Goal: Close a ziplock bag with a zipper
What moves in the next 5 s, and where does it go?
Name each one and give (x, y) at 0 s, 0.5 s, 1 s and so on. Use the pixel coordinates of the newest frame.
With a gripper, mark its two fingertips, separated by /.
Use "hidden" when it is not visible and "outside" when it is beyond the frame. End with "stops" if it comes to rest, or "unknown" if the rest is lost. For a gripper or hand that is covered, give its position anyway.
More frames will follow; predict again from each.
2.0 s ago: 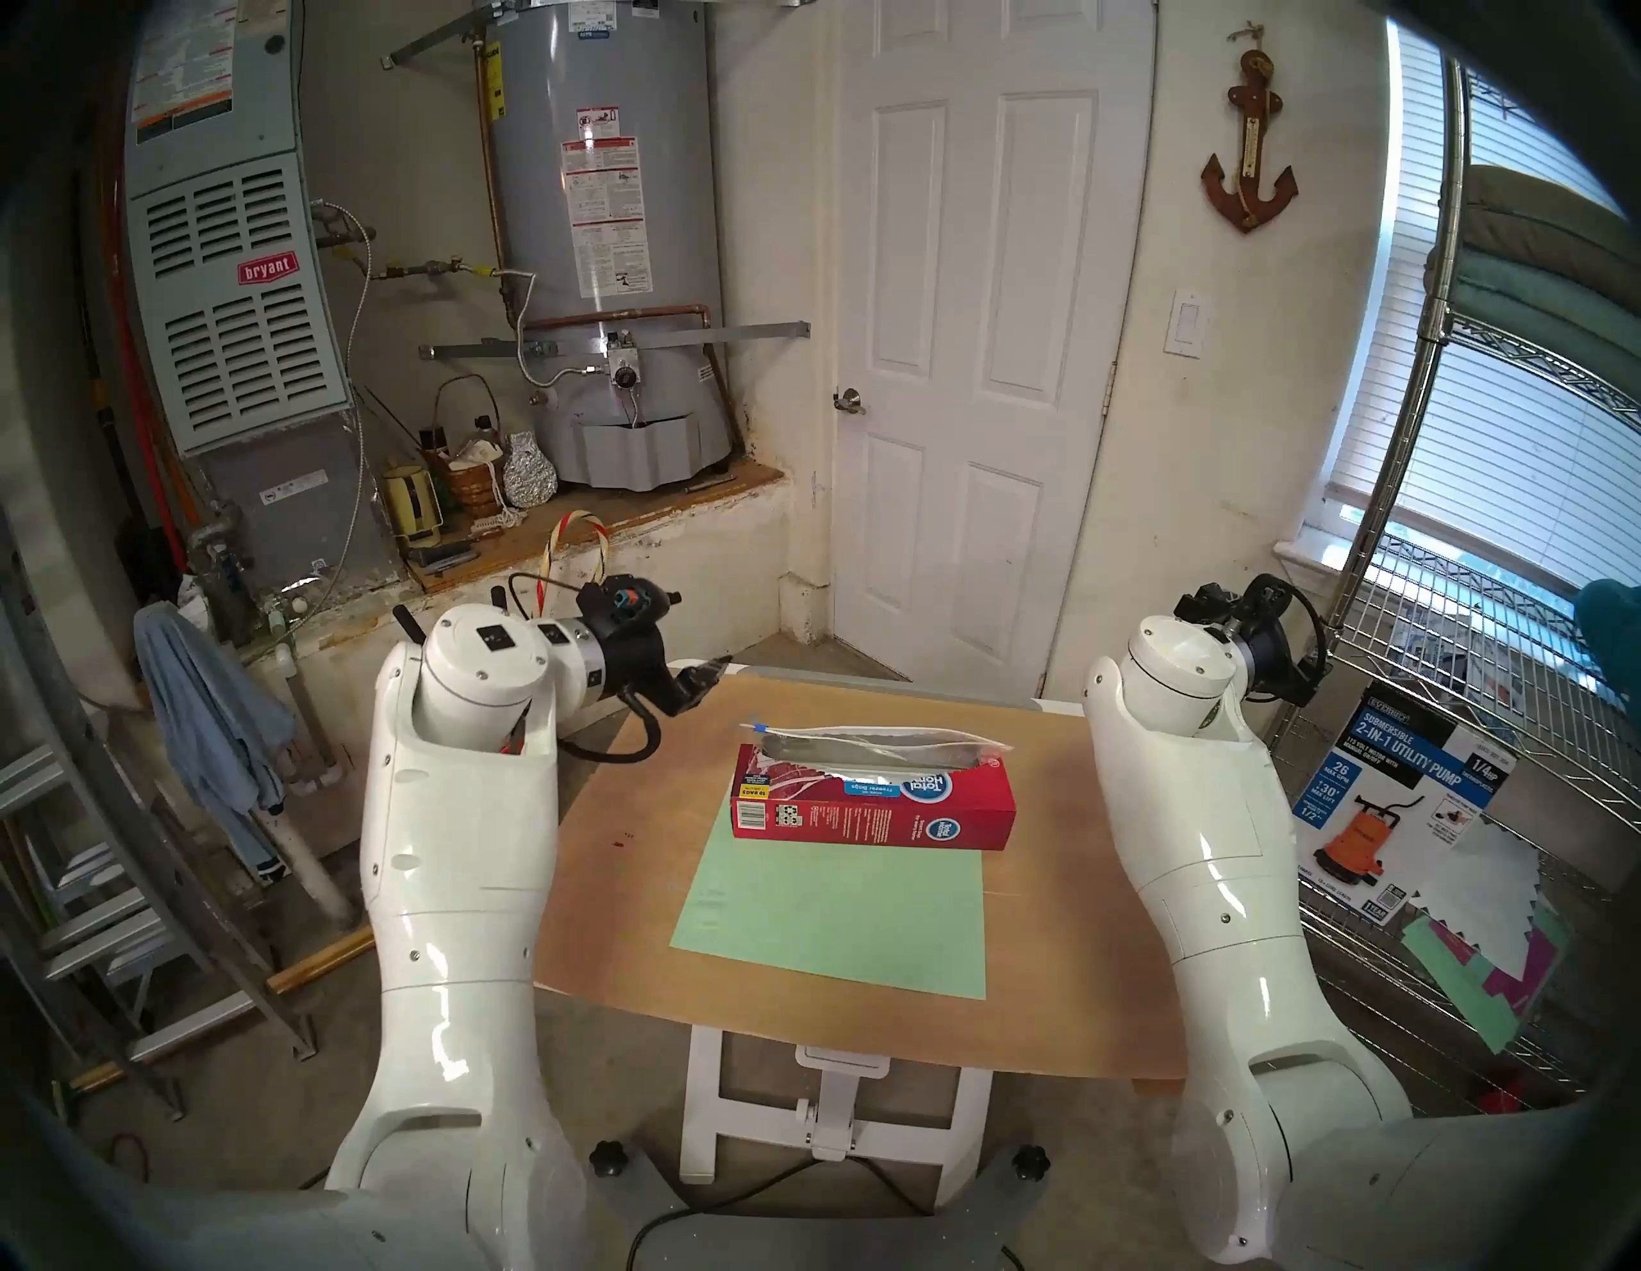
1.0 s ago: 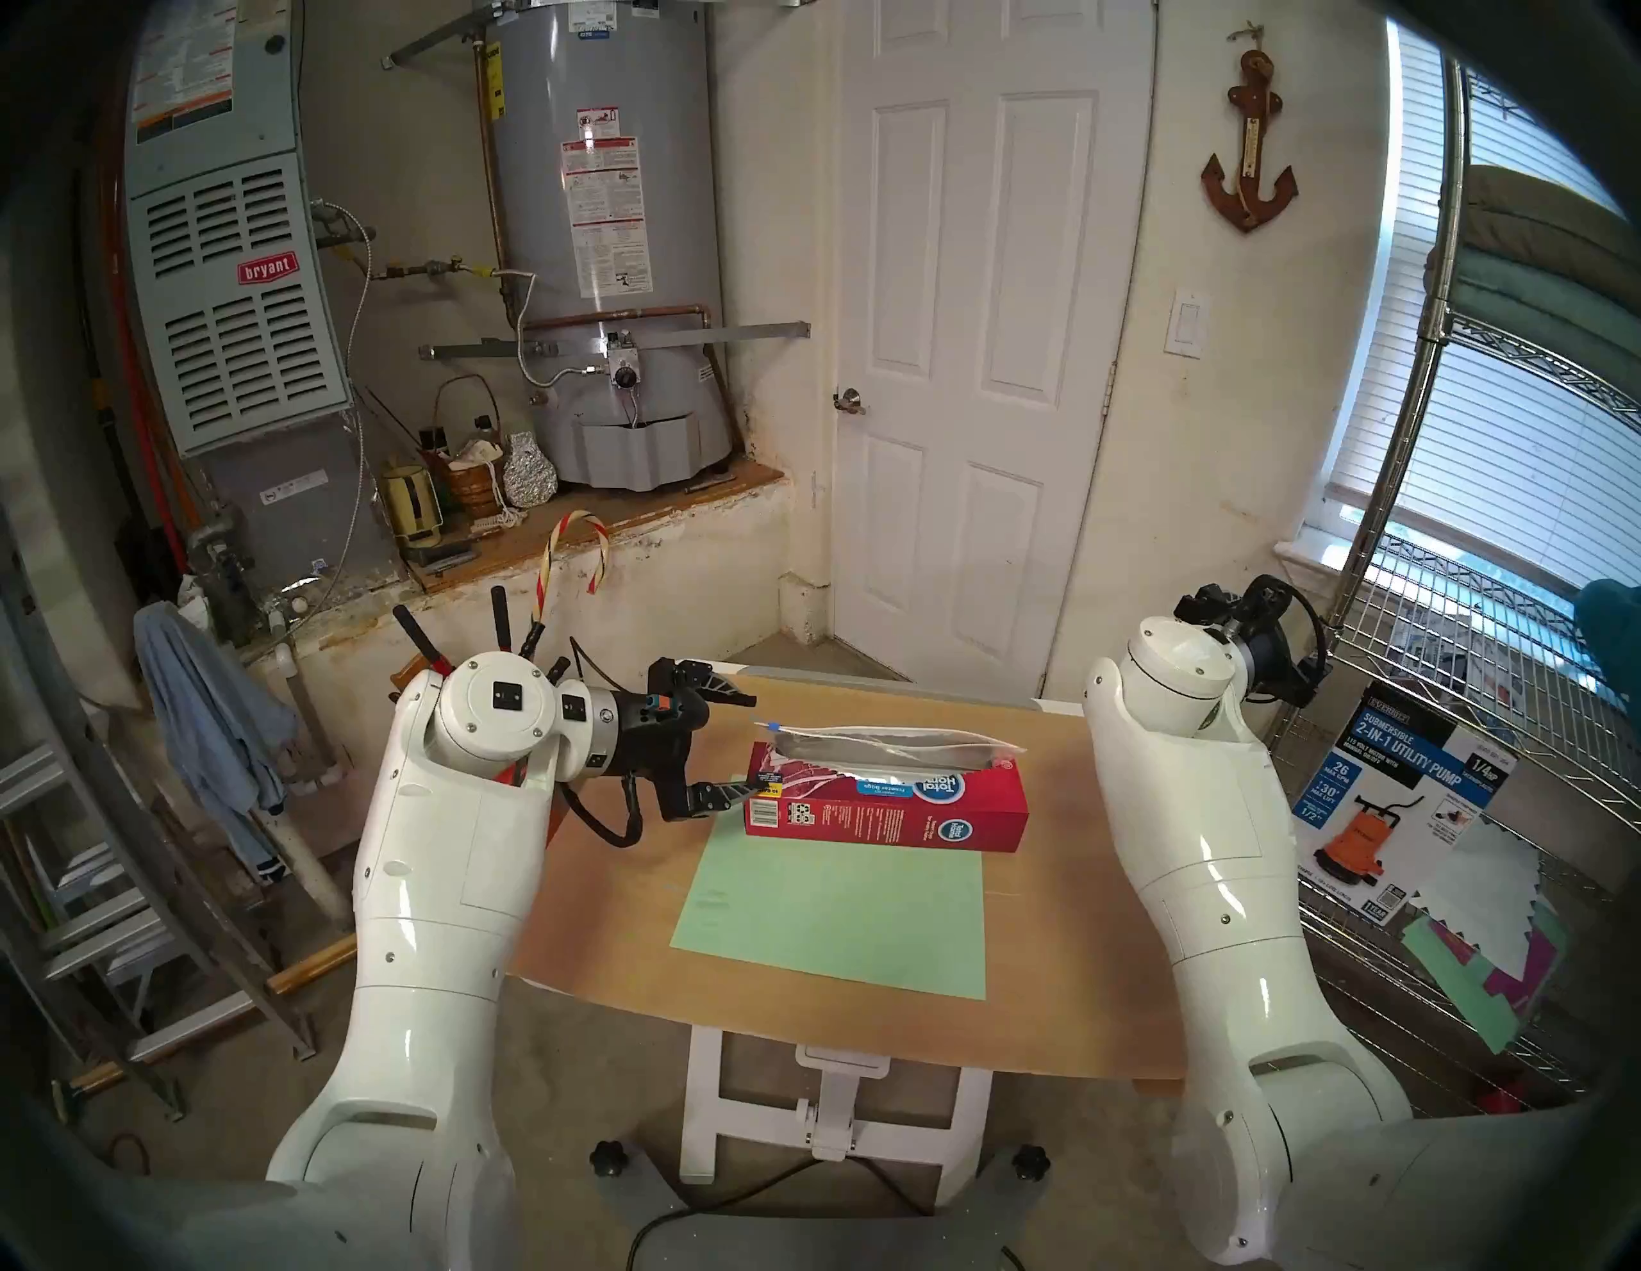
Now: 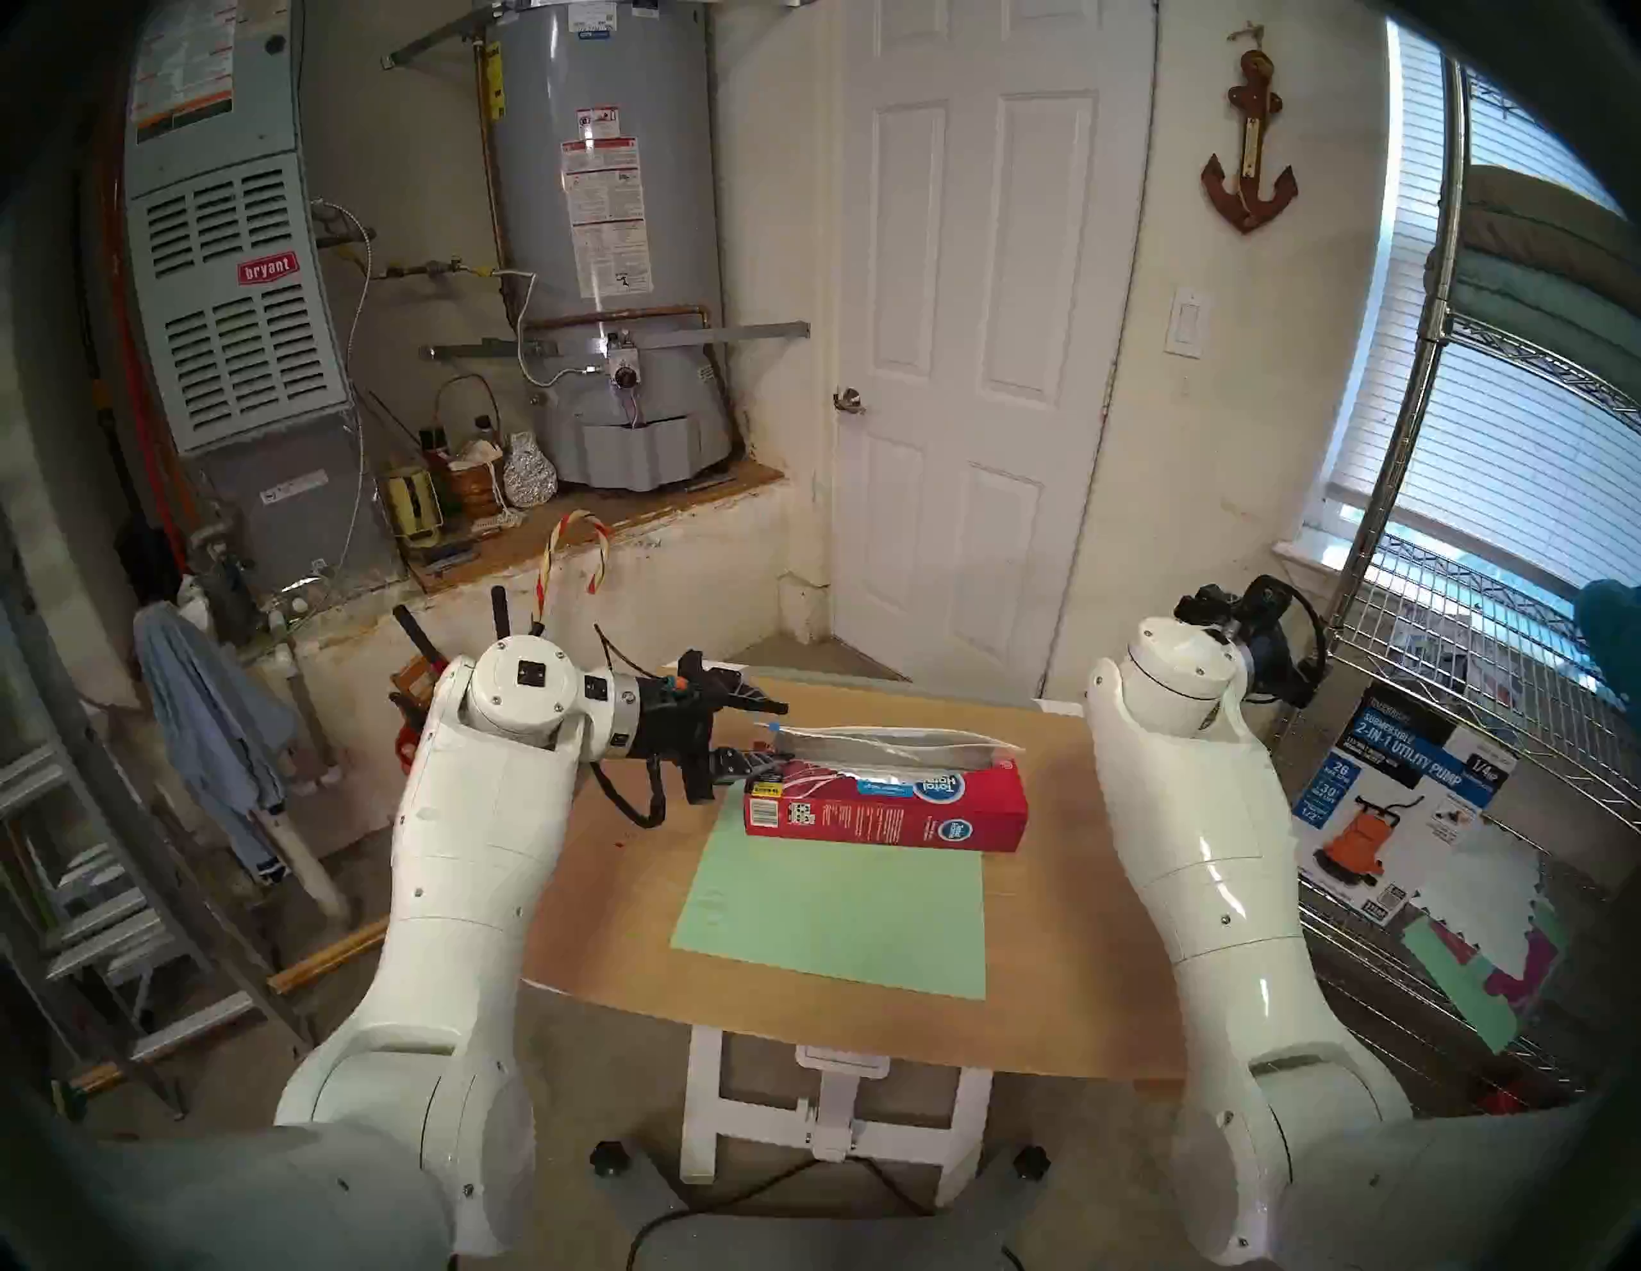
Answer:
robot's left gripper: (779, 695)/(789, 766) (775, 703)/(779, 730) (772, 710)/(774, 722) (779, 716)/(780, 719) (781, 709)/(782, 711) stops
robot's right gripper: (1315, 648)/(1252, 602) (1315, 648)/(1252, 602) (1315, 648)/(1252, 602) (1233, 570)/(1160, 537) (1048, 508)/(969, 508) (928, 518)/(853, 545) (896, 541)/(823, 582) (831, 576)/(759, 625) (828, 610)/(769, 668) (843, 652)/(787, 707) (822, 670)/(763, 728)

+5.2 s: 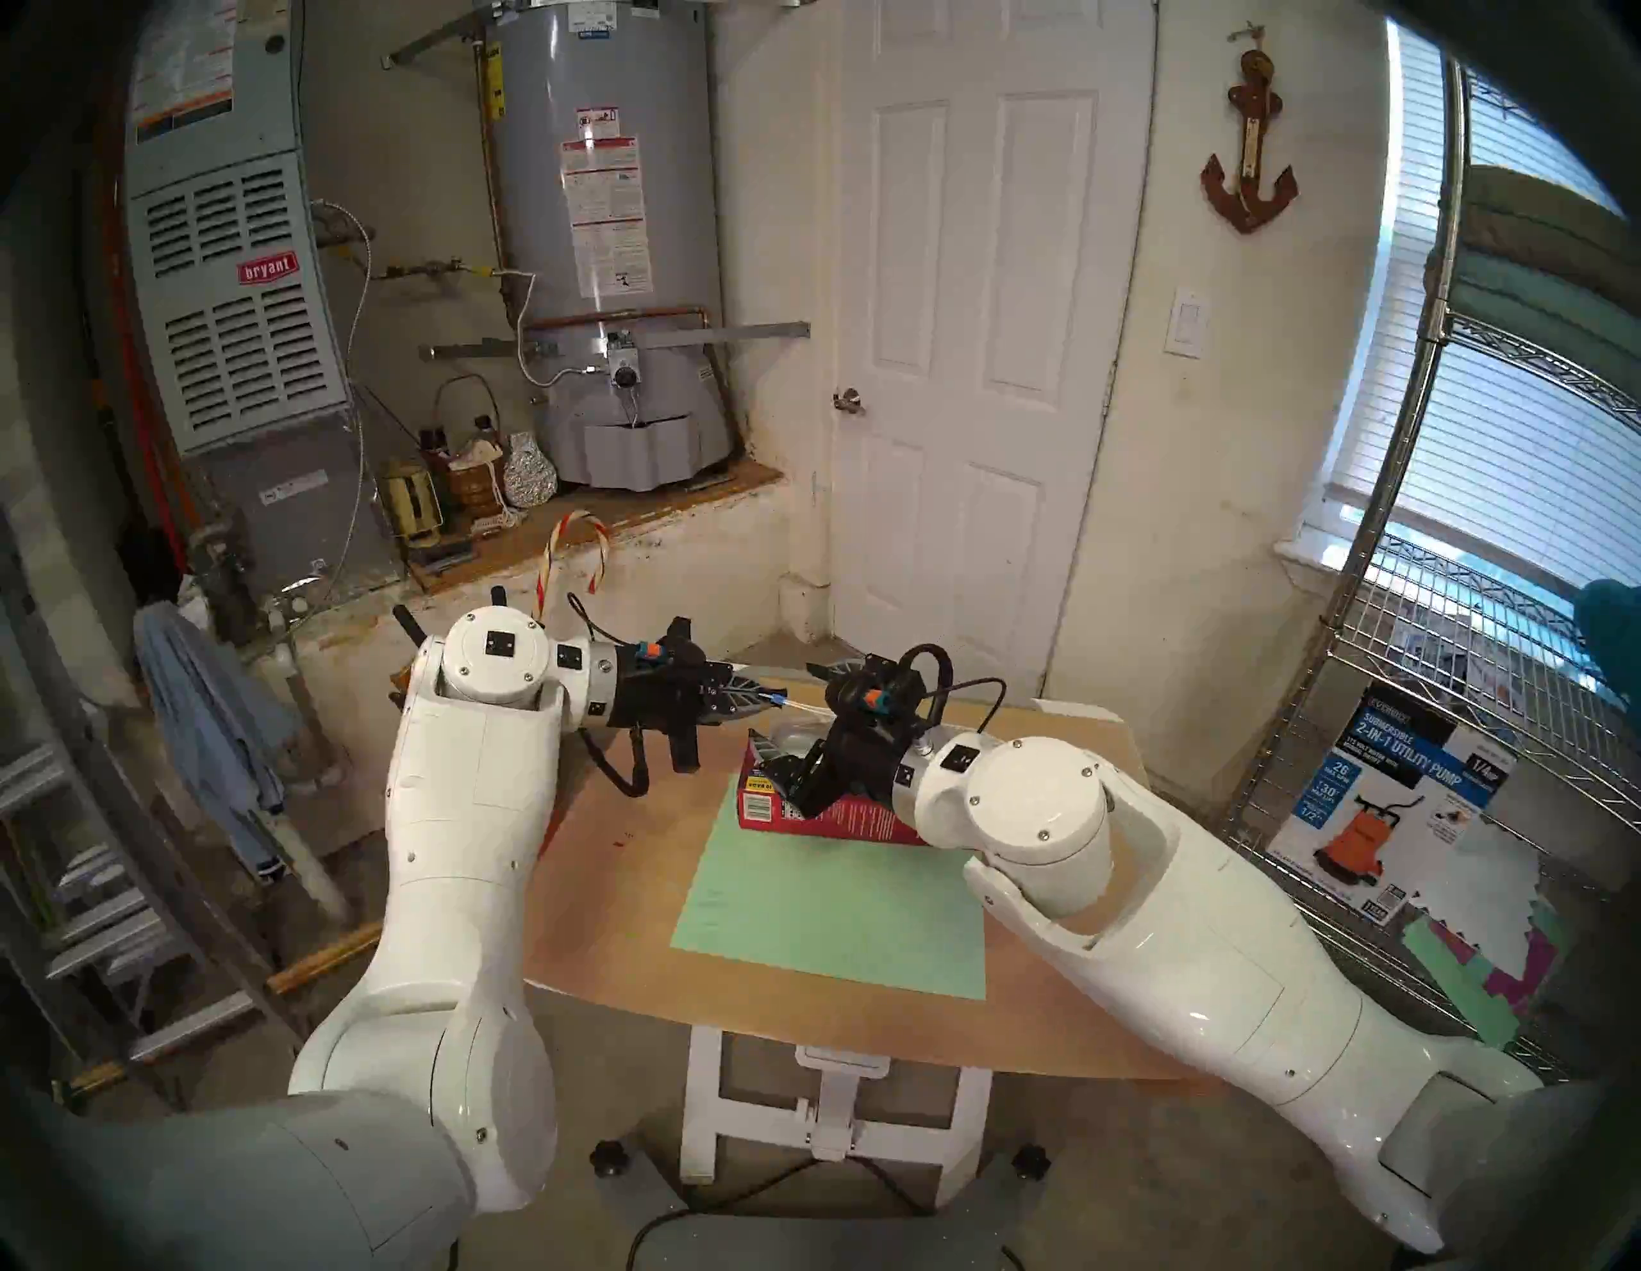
robot's left gripper: (778, 695)/(778, 698) (776, 693)/(776, 696) (770, 694)/(771, 697) (775, 697)/(776, 699) (774, 700)/(775, 703) (773, 699)/(773, 702) (770, 696)/(770, 698) (771, 695)/(771, 697) (763, 696)/(764, 699) (751, 694)/(751, 696) (733, 691)/(734, 693)
robot's right gripper: (810, 672)/(751, 731) (793, 676)/(752, 718) (792, 678)/(762, 709) (784, 683)/(754, 713) (784, 683)/(760, 707) (781, 682)/(759, 704) (773, 691)/(764, 700) (785, 691)/(777, 700) (792, 691)/(785, 700) (827, 690)/(821, 696) (875, 694)/(873, 696)

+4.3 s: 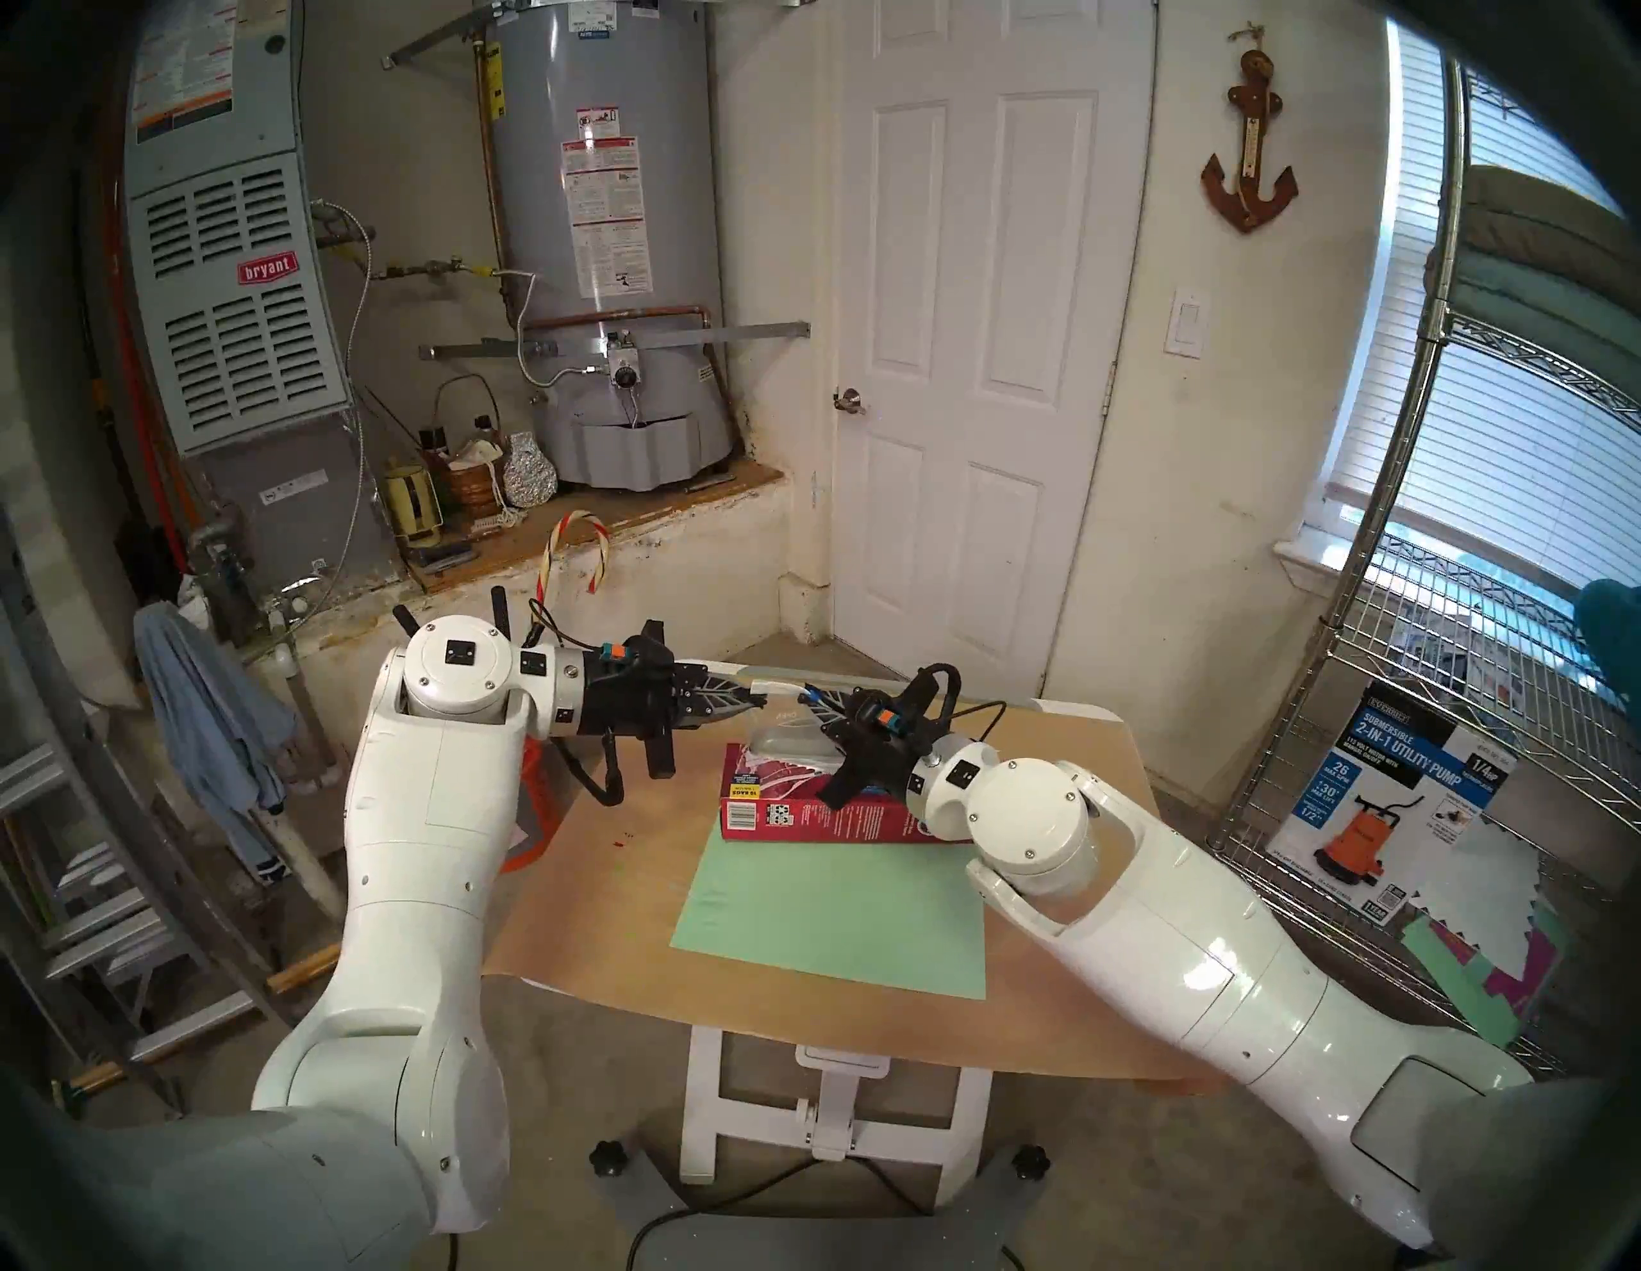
clear ziplock bag: (856, 759) (862, 751) (867, 743) (872, 735) (867, 735) (856, 737) (842, 732) stops
red cardboard box: (862, 792) (872, 784) (882, 776) (892, 769) (886, 769) (867, 772) (847, 768) (833, 765) stops
robot's left gripper: (757, 696)/(757, 698) (740, 691)/(740, 694) (727, 691)/(727, 694) (696, 676)/(697, 679) (745, 646)/(752, 691) (794, 634)/(796, 704) (826, 624)/(829, 692) (836, 621)/(839, 664) (837, 649)/(837, 651) (834, 658)/(834, 661) (827, 661)/(827, 664)
robot's right gripper: (813, 690)/(806, 698) (855, 694)/(851, 698) (897, 690)/(895, 692) (953, 691)/(951, 693) (945, 691)/(943, 693) (925, 689)/(923, 691) (897, 684)/(895, 686) (885, 681)/(883, 682) (886, 680)/(884, 682) (908, 686)/(906, 688) (931, 697)/(929, 699)

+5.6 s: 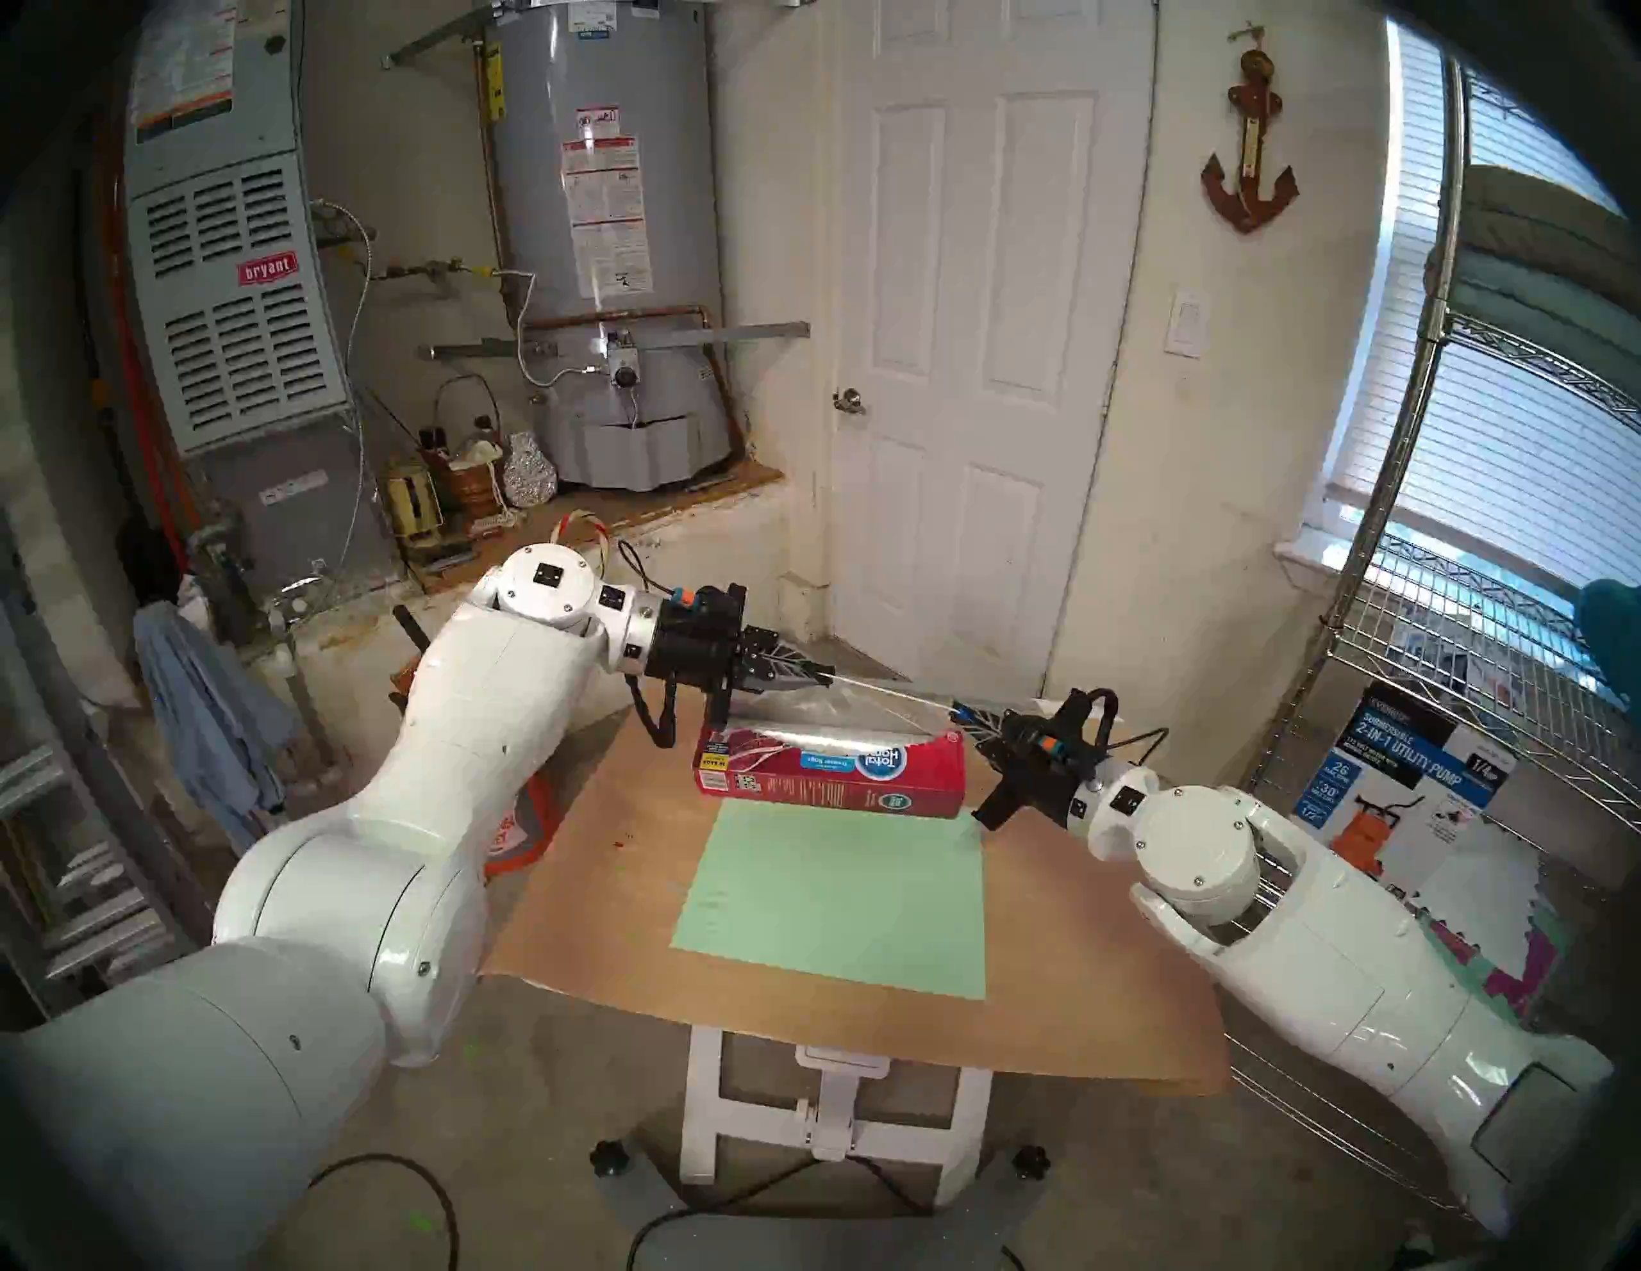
clear ziplock bag: (833, 733) (844, 738) (841, 741) (854, 749) (867, 758) stops
red cardboard box: (831, 766) (841, 771) (838, 774) (849, 781) (860, 789) stops
robot's left gripper: (825, 674)/(825, 676) (827, 680)/(827, 682) (818, 678)/(818, 680) (838, 685)/(838, 687) (850, 639)/(850, 702) (774, 507)/(800, 564) (733, 508)/(773, 550) (721, 492)/(773, 521) (710, 489)/(768, 516) (689, 506)/(748, 539) (683, 512)/(741, 547)
robot's right gripper: (959, 711)/(958, 714) (974, 711)/(972, 713) (1037, 660)/(980, 707) (1097, 585)/(1027, 599) (1130, 599)/(1060, 590) (1149, 597)/(1079, 578) (1211, 594)/(1143, 565) (1276, 613)/(1213, 571) (1327, 629)/(1271, 578) (1361, 636)/(1309, 582) (1368, 624)/(1318, 567)

